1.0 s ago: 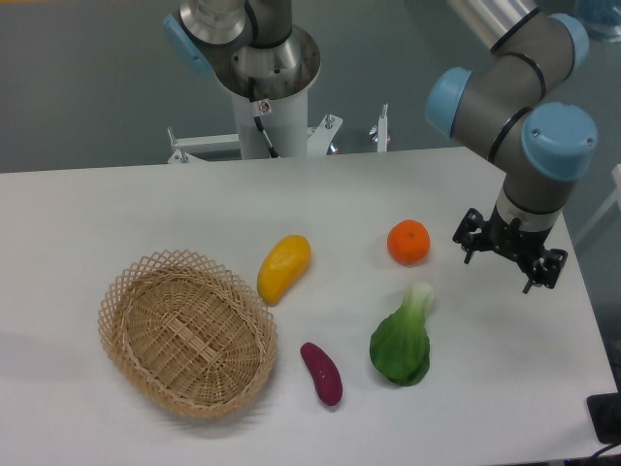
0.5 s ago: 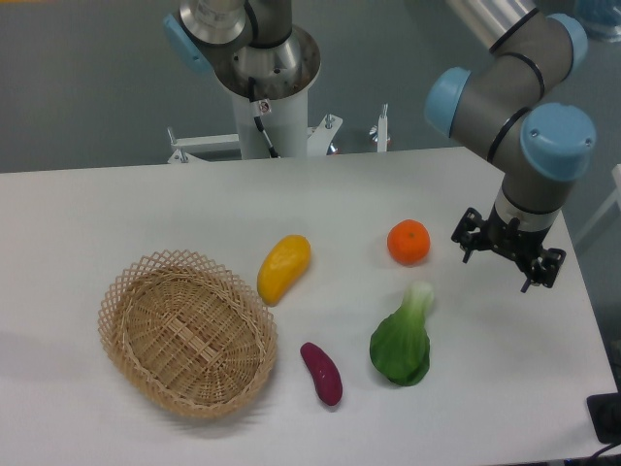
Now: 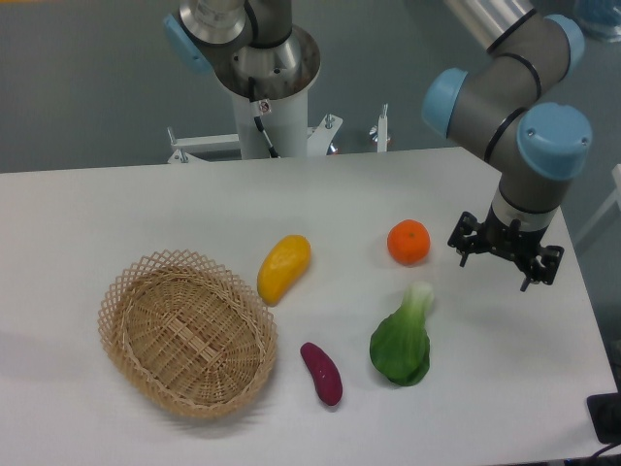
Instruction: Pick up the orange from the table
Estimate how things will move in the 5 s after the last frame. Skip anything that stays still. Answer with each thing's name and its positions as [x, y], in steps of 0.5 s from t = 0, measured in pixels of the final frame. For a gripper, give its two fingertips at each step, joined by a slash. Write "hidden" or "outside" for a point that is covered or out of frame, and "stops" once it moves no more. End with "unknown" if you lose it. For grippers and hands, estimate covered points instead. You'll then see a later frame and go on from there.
orange: [408, 242] [408, 242] [408, 242] [408, 242] [407, 242] [410, 244] [433, 251] [459, 257] [472, 258] [479, 259] [482, 259]
gripper: [522, 288]/[466, 266] [473, 261]/[422, 239] [445, 247]/[402, 219] [429, 242]/[389, 214] [428, 251]/[386, 226] [423, 252]/[395, 236] [453, 255]/[422, 238] [475, 267]/[442, 249] [487, 267]/[453, 248] [499, 272]/[465, 253] [501, 271]/[466, 252]

